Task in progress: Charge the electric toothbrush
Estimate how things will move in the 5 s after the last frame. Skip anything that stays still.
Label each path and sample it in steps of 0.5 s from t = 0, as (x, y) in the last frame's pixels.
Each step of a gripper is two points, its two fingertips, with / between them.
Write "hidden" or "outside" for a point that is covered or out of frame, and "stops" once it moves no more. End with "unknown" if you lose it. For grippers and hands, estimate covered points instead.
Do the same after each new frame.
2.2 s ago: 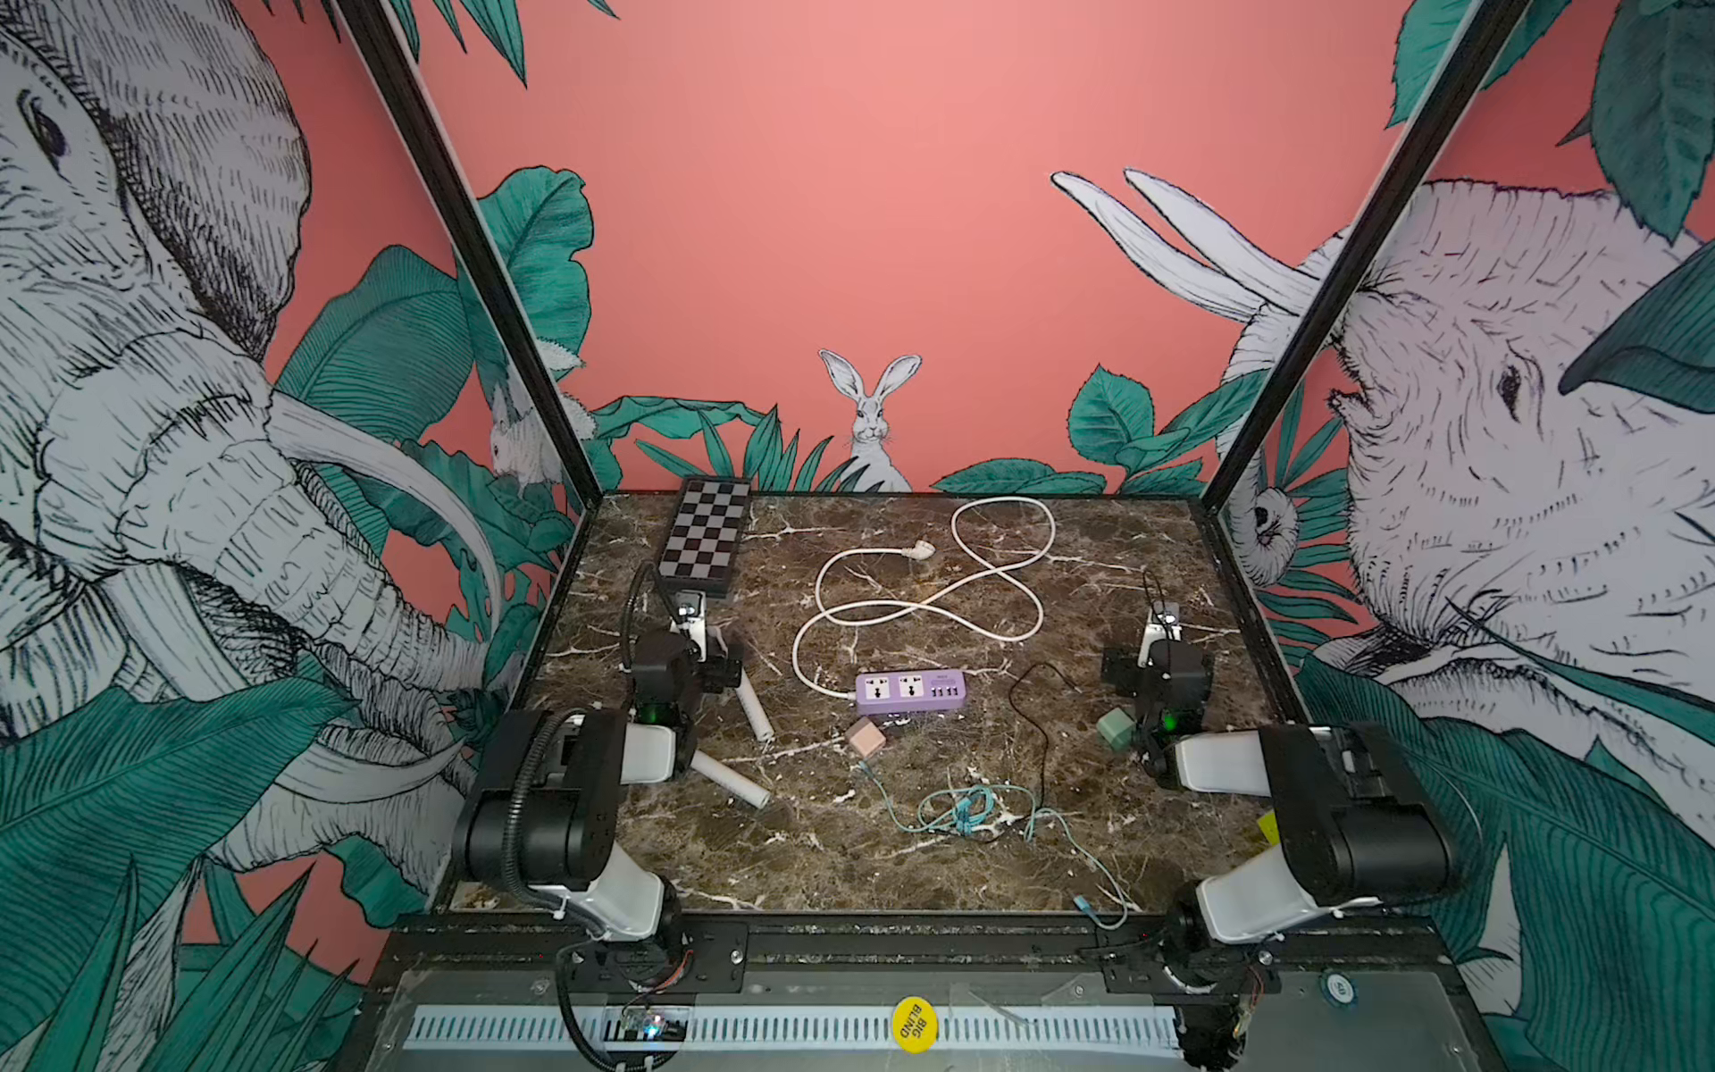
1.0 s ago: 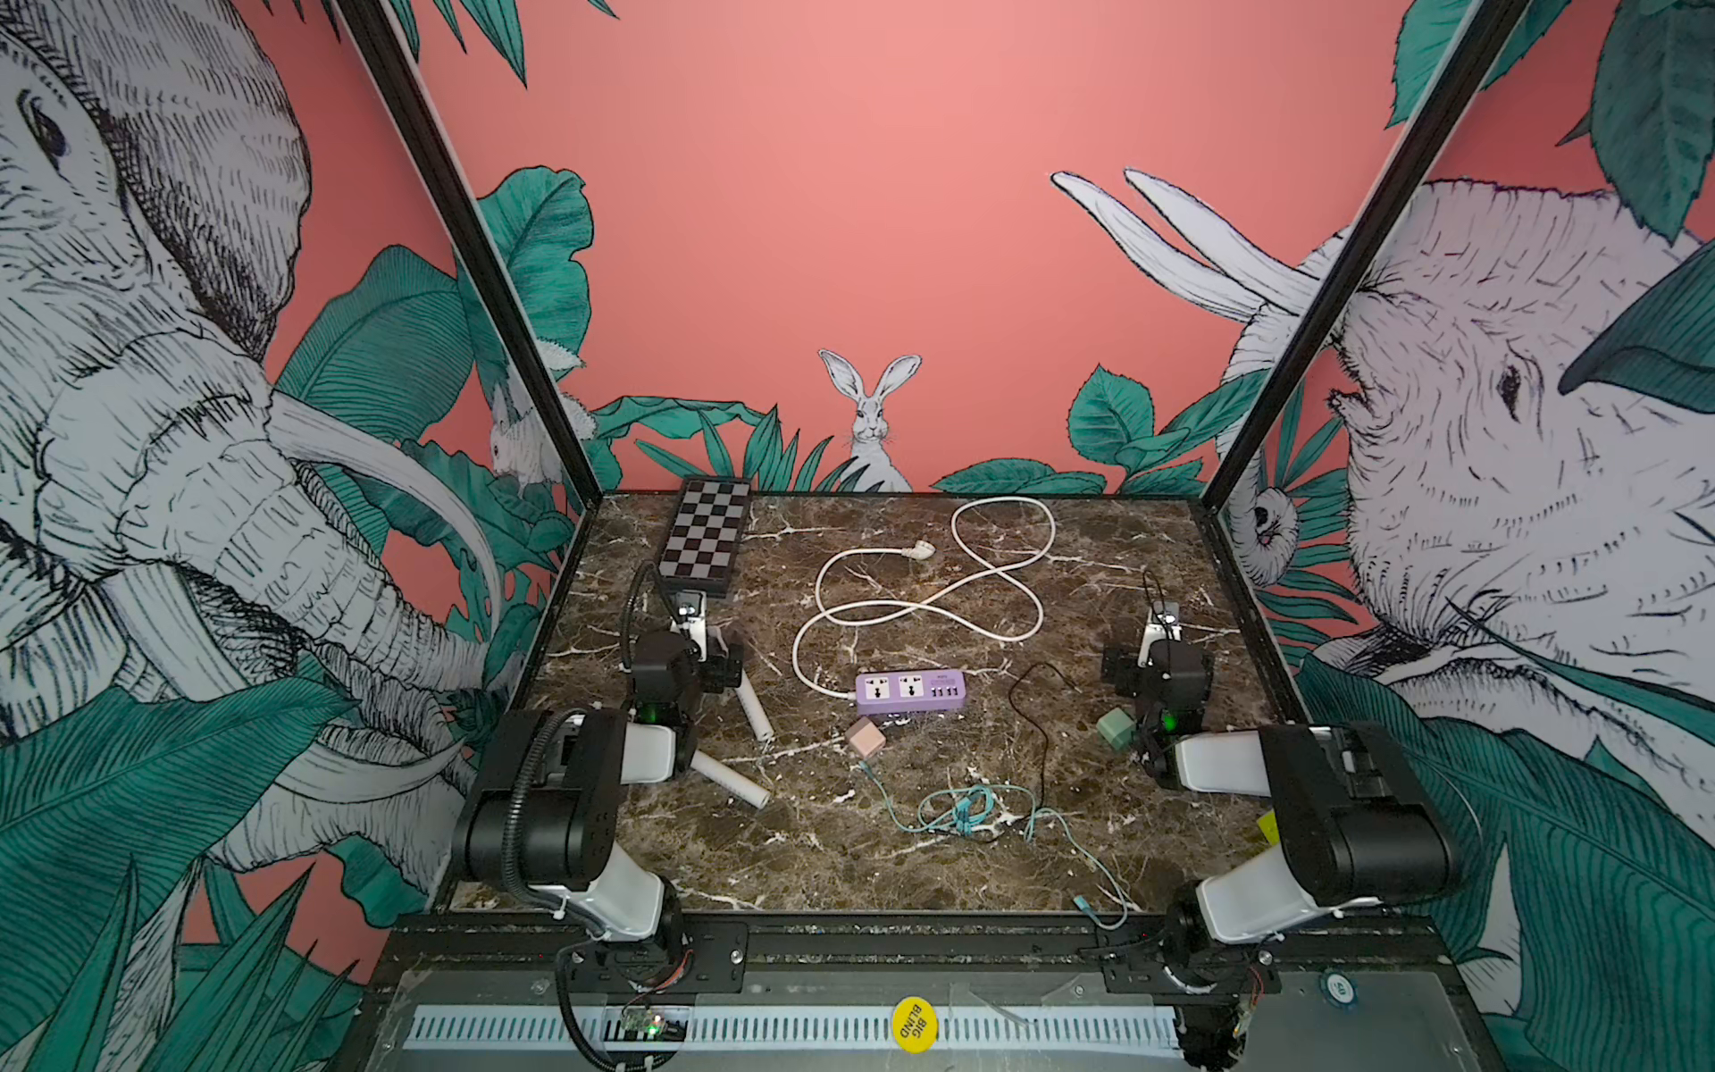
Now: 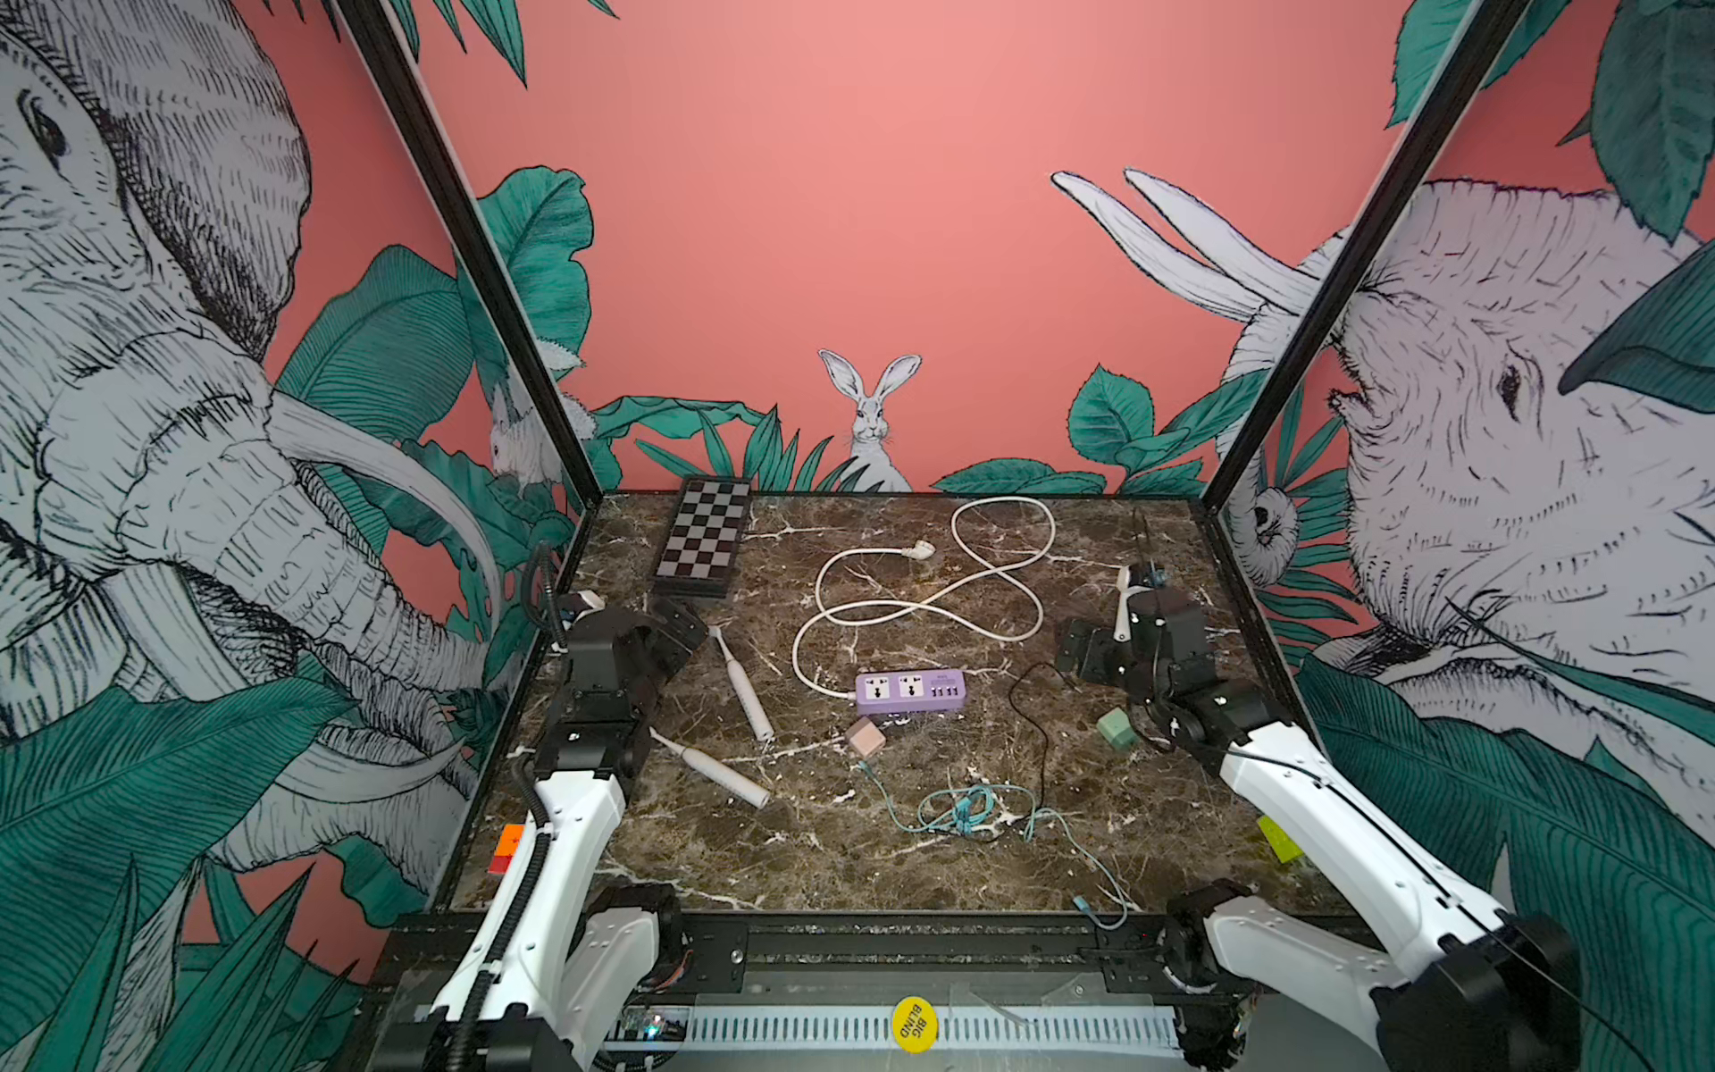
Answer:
teal charging cable: (994, 825) (994, 825) (994, 825) (994, 825) (994, 825) (994, 825) (994, 825) (994, 825) (994, 825) (982, 819) (963, 808)
robot's left gripper: (641, 652)/(685, 602) (689, 696)/(737, 650) (691, 701)/(739, 656) (694, 703)/(741, 657) (720, 711)/(767, 667) (763, 733)/(815, 693) (774, 728)/(826, 689) (776, 724)/(829, 686) (777, 719)/(830, 683) (782, 715)/(835, 681) (829, 694)/(868, 661)
robot's right gripper: (1058, 629)/(1123, 641) (955, 710)/(1010, 694) (871, 786)/(899, 755) (935, 739)/(976, 717) (985, 718)/(1033, 711) (1013, 790)/(1056, 777) (1049, 859)/(1087, 850) (1062, 903)/(1096, 895) (1074, 907)/(1091, 904) (1044, 877)/(1049, 876) (940, 815)/(943, 811)

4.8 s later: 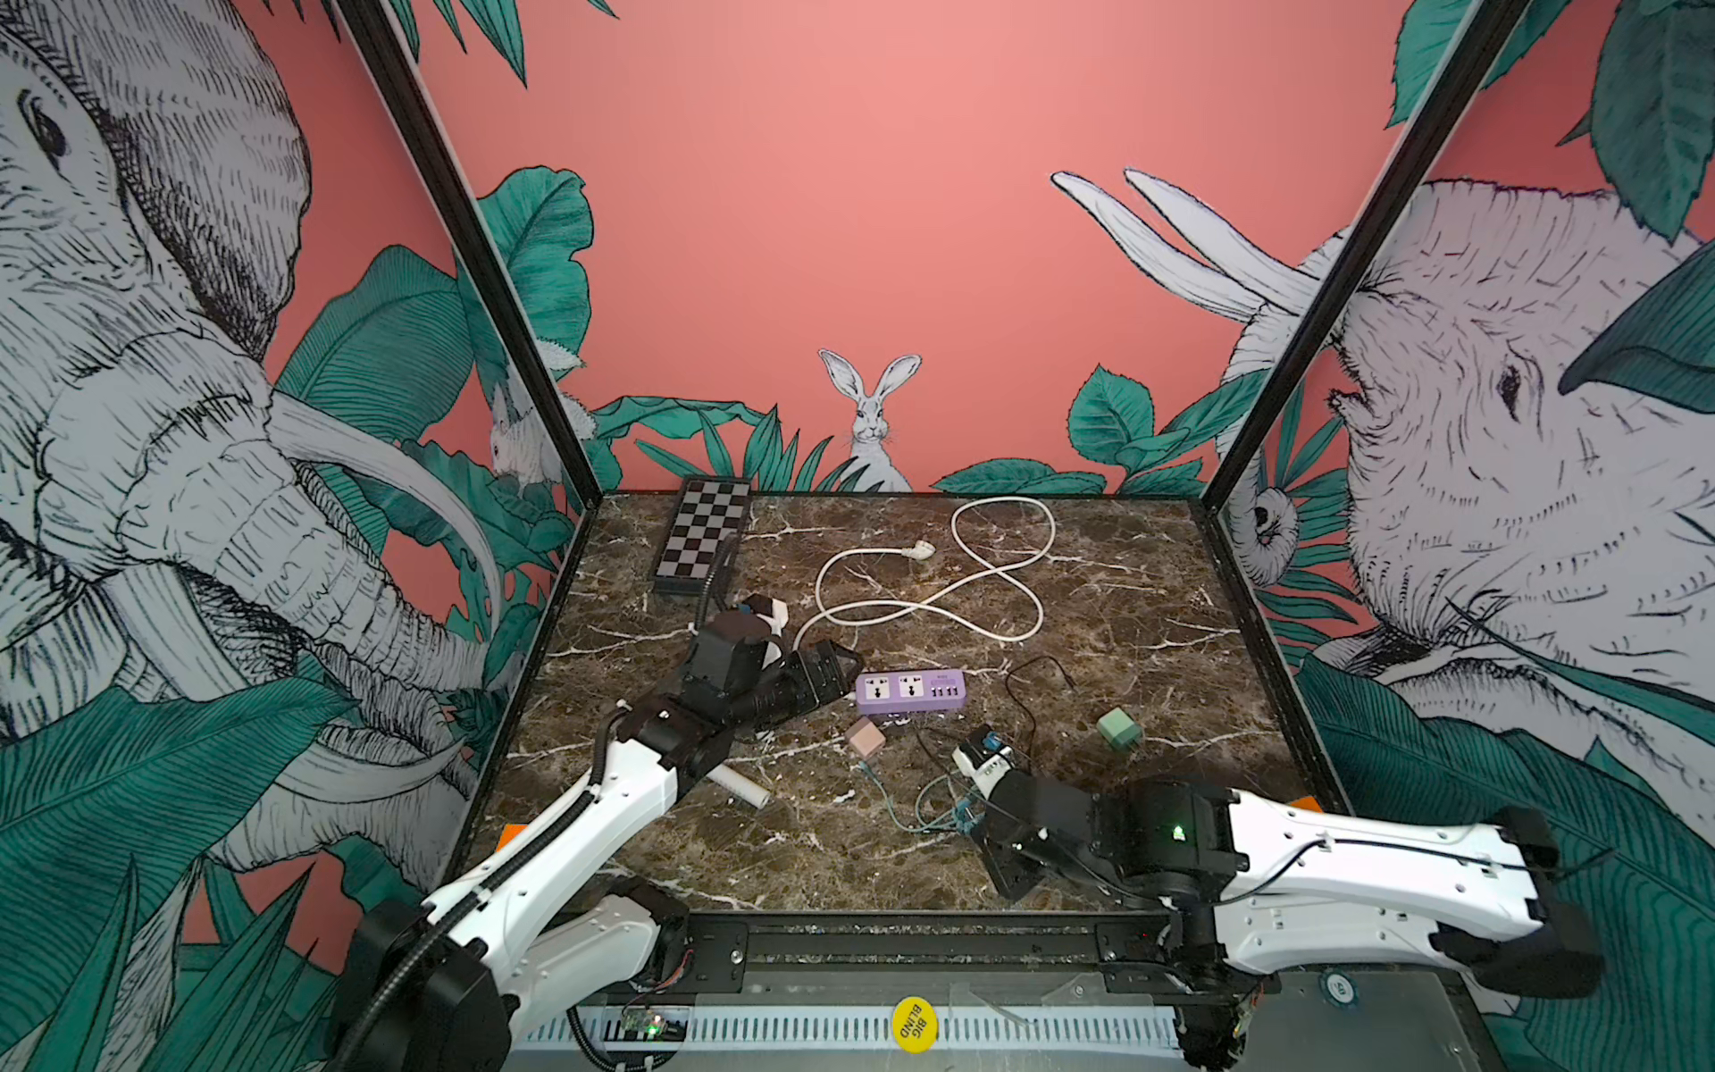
robot's left gripper: (814, 687)/(863, 662) (844, 724)/(880, 688) (854, 743)/(883, 707) (857, 732)/(878, 702) (863, 726)/(877, 707) (873, 726)/(884, 714) (875, 727)/(883, 720) (874, 728)/(880, 722) (851, 735)/(855, 728) stops
robot's right gripper: (975, 831)/(979, 828) (895, 790)/(898, 787) (879, 748)/(882, 746) (867, 750)/(870, 748) (864, 751)/(867, 749) (865, 749)/(868, 747) (868, 746)/(871, 745) (861, 754)/(882, 743) (878, 791)/(905, 762) (859, 764)/(880, 740) (847, 750)/(861, 734)

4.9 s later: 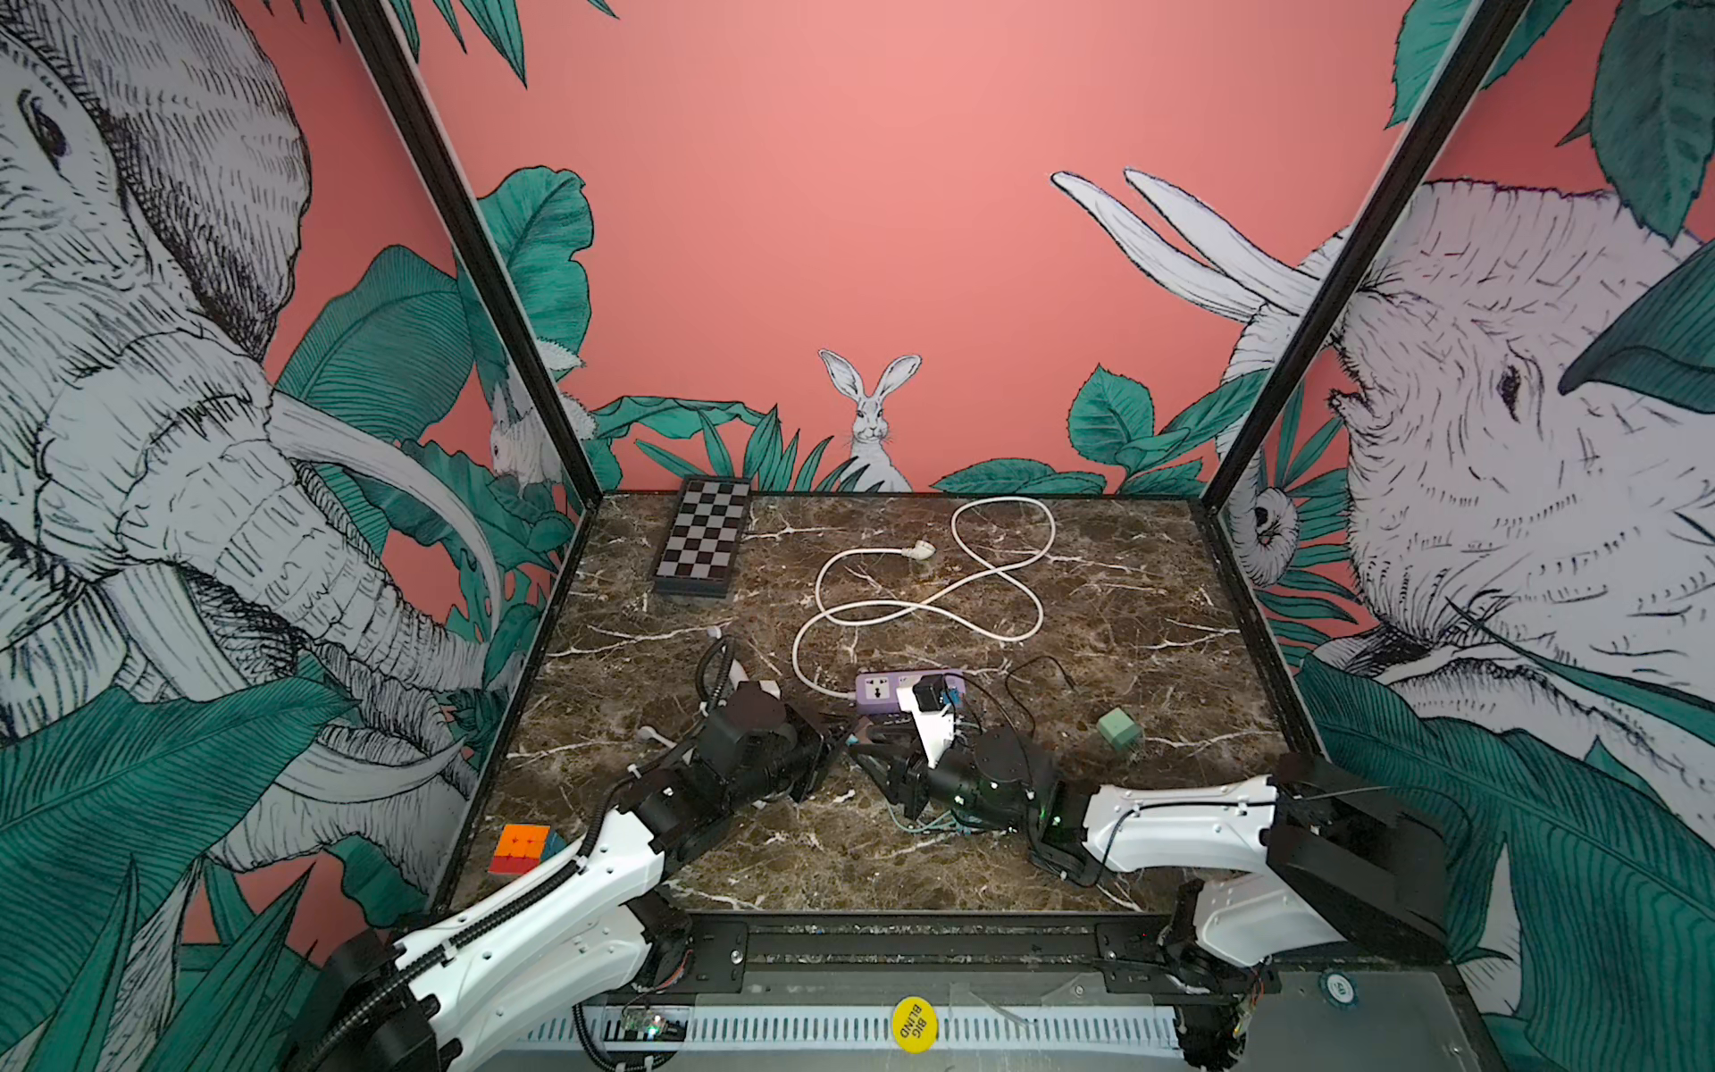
robot's left gripper: (852, 729)/(855, 721) (850, 727)/(852, 719) (849, 726)/(852, 719) (846, 723)/(848, 716) (830, 740)/(844, 702) (805, 750)/(844, 706) (824, 744)/(869, 713) (844, 741)/(882, 721) stops
robot's right gripper: (849, 751)/(864, 734) (845, 747)/(857, 735) (846, 744)/(853, 738) (848, 738)/(850, 736) (867, 733)/(869, 731) (947, 737)/(949, 735) (955, 760)/(957, 758) stops

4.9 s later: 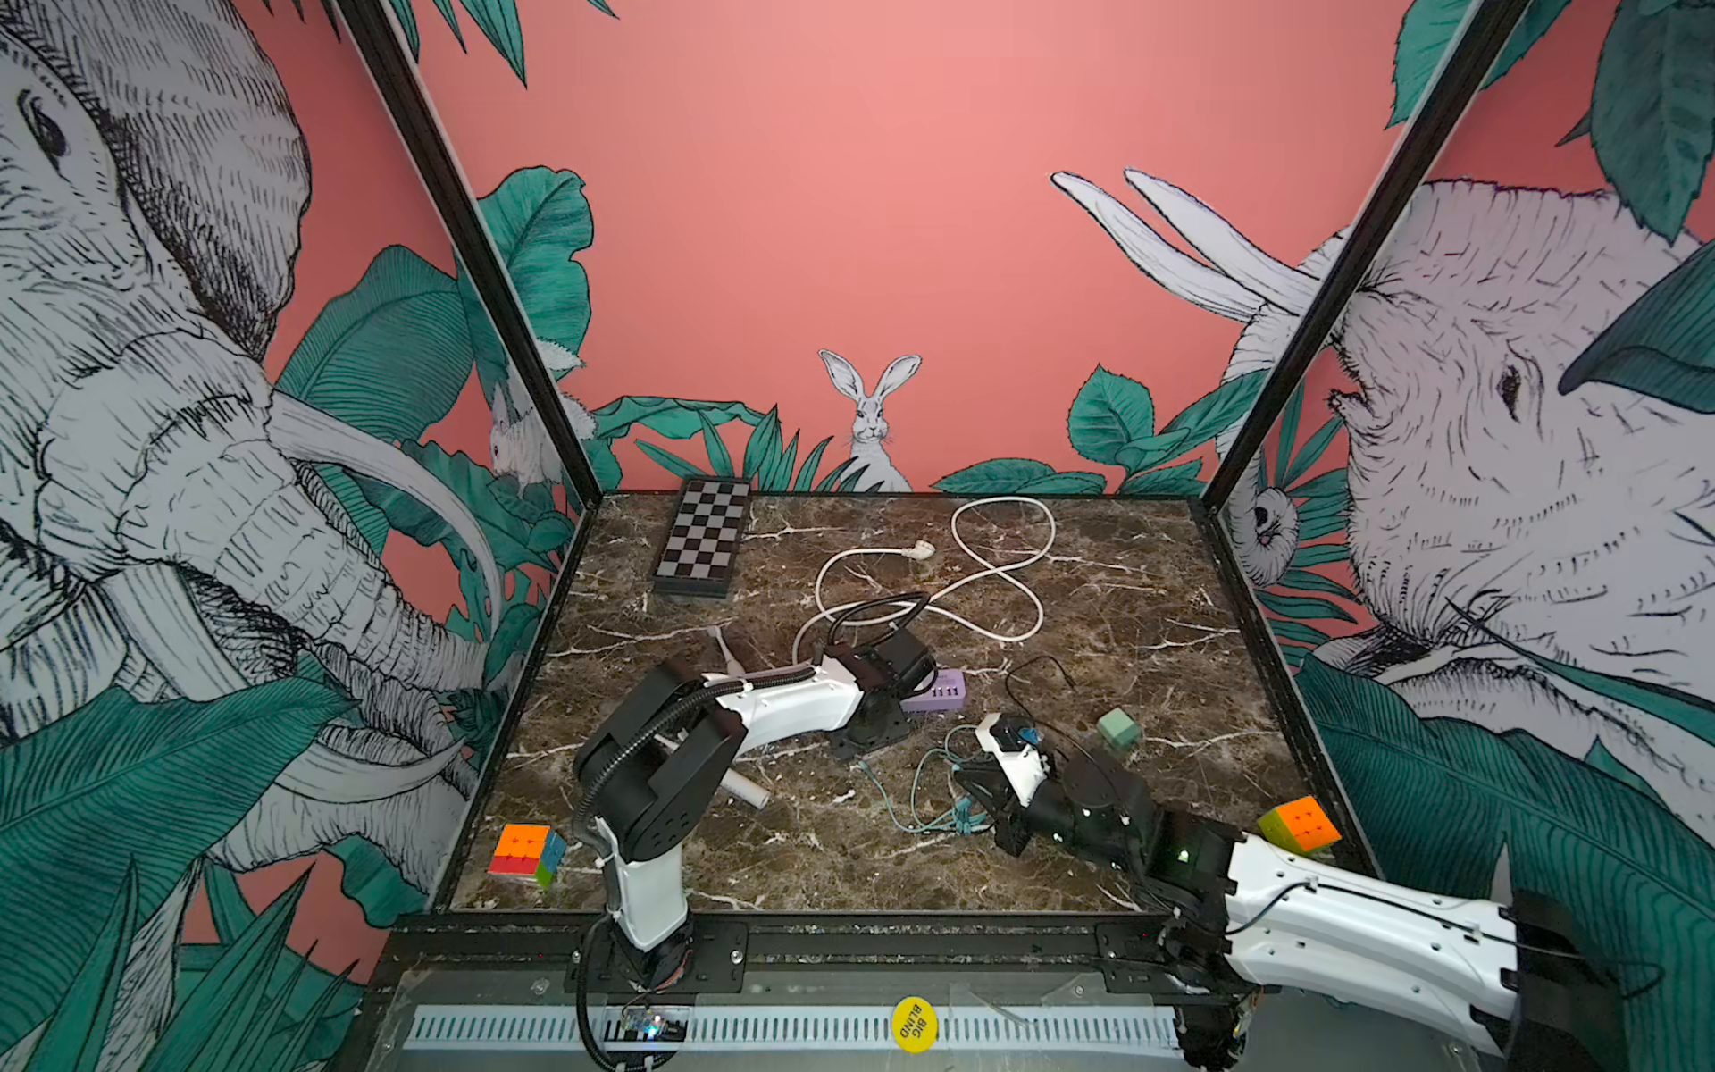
robot's left gripper: (852, 743)/(884, 730) (860, 737)/(885, 728) (860, 739)/(885, 730) (861, 688)/(886, 675) (853, 685)/(874, 669) (852, 686)/(869, 669) (851, 684)/(865, 664) (849, 707)/(861, 683) (851, 703)/(862, 679) (848, 702)/(857, 679) (842, 684)/(849, 665)
robot's right gripper: (957, 773)/(959, 770) (957, 773)/(959, 770) (958, 788)/(960, 785) (960, 816)/(961, 812) (959, 849)/(958, 845) (971, 853)/(970, 848) (887, 773)/(888, 769) (883, 743)/(885, 739) (893, 734)/(895, 731) (896, 724)/(898, 722) (910, 692)/(911, 692)

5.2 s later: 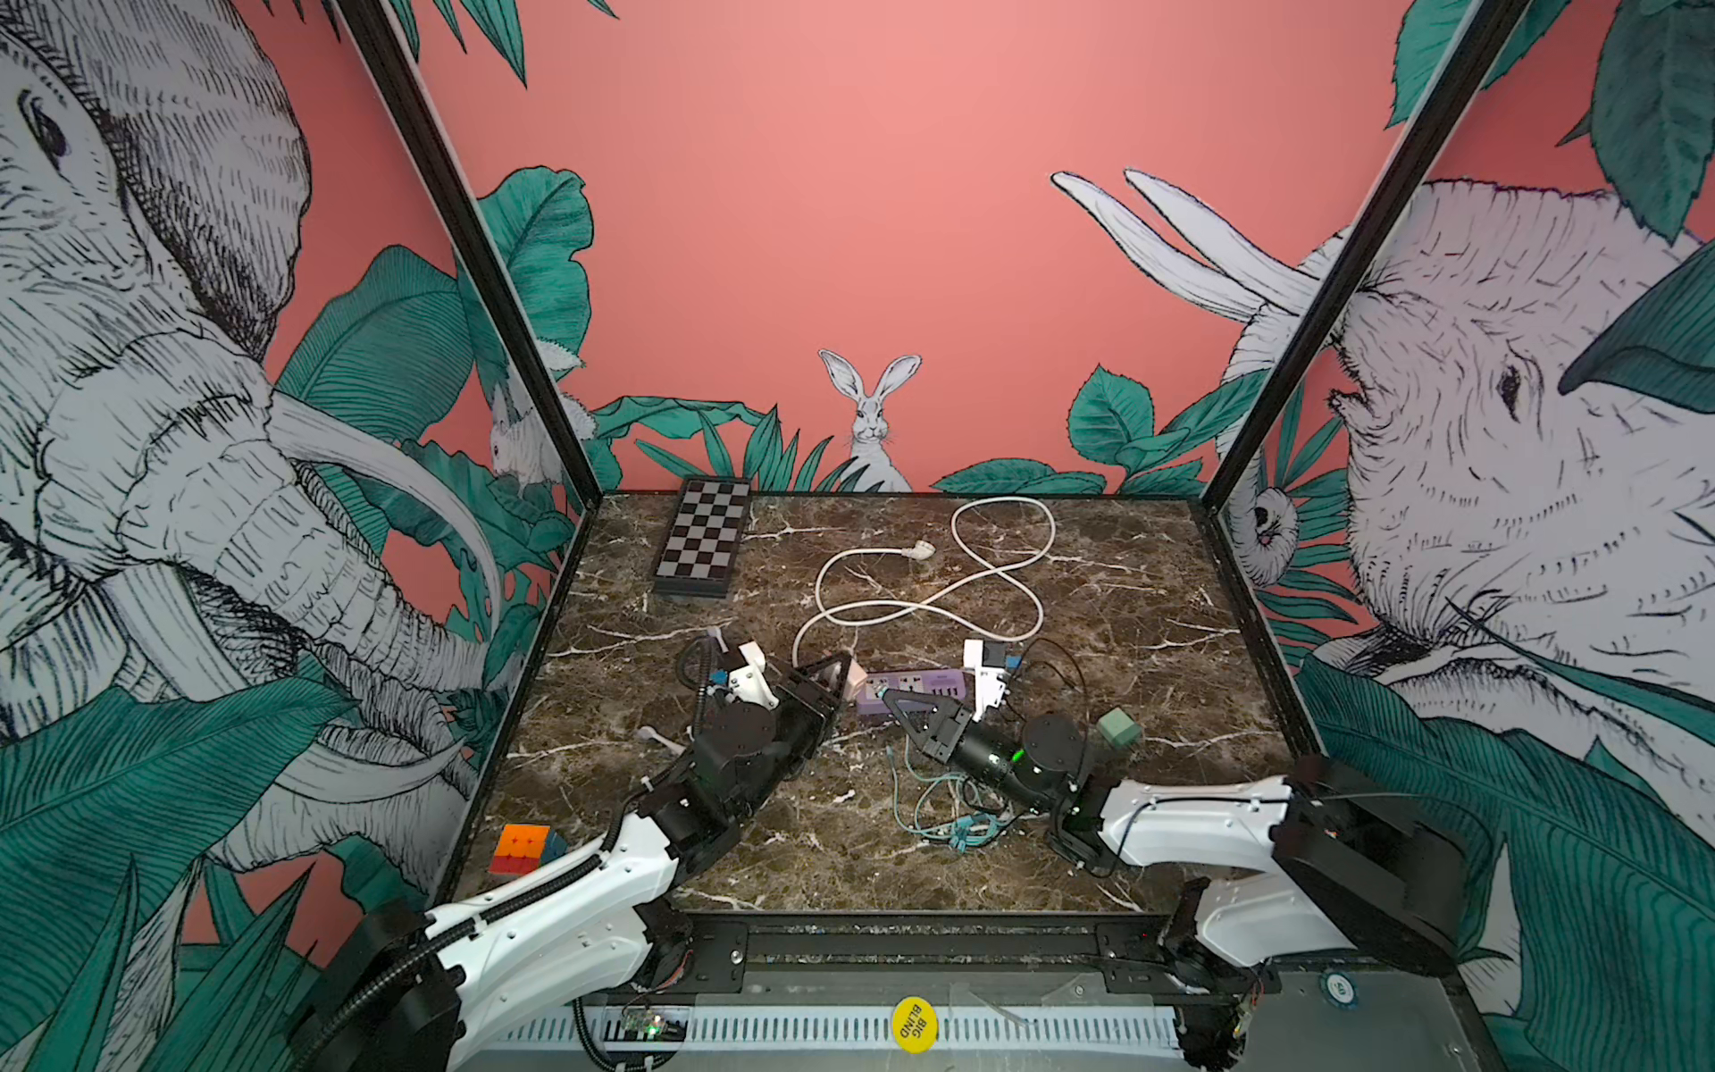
pink charger block: (852, 681) (847, 673) (844, 666) (840, 659) (836, 654) stops
robot's left gripper: (841, 672)/(847, 655) (837, 667)/(842, 652) (831, 662)/(834, 648) (826, 651)/(825, 638) stops
robot's right gripper: (886, 695)/(886, 695) (871, 692)/(871, 693) (865, 690)/(865, 690) (867, 686)/(867, 686) (865, 675)/(865, 676) (860, 671)/(860, 671) (859, 671)/(859, 672) (857, 666)/(857, 667) stops

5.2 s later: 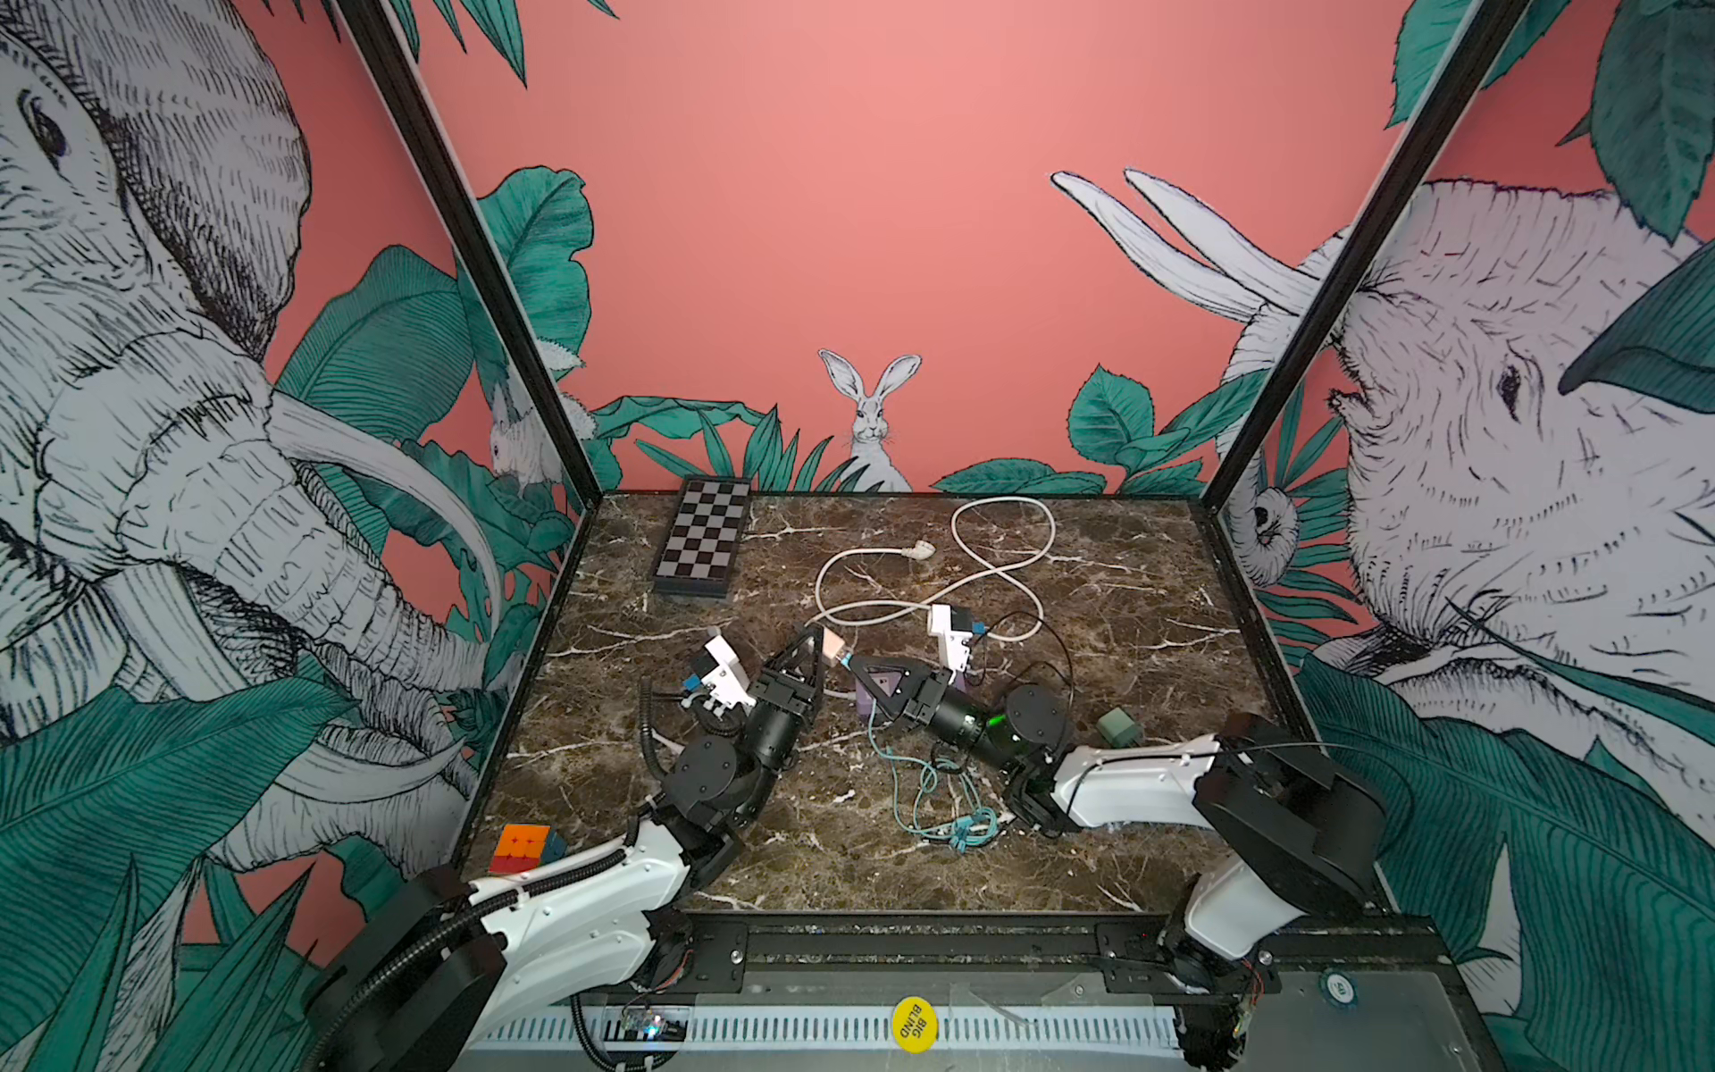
pink charger block: (831, 643) (825, 635) (828, 633) (831, 628) (842, 649) (851, 668) (855, 678) (857, 677) (857, 675) (869, 665) (882, 654)
robot's left gripper: (824, 639)/(823, 629) (821, 630)/(818, 621) (822, 628)/(820, 618) (824, 623)/(823, 613) (834, 643)/(832, 632) (848, 669)/(846, 653) (850, 678)/(847, 660) (852, 680)/(849, 661) (852, 679)/(849, 661) (842, 691)/(835, 650) (739, 751)/(759, 701)
robot's right gripper: (852, 659)/(851, 660) (847, 648)/(847, 649) (847, 645)/(847, 646) (846, 637)/(846, 638) (882, 669)/(896, 665) (851, 745)/(895, 698) (856, 706)/(896, 669) (838, 695)/(866, 669) (844, 686)/(857, 674) (850, 690)/(863, 677) (873, 678)/(882, 664)

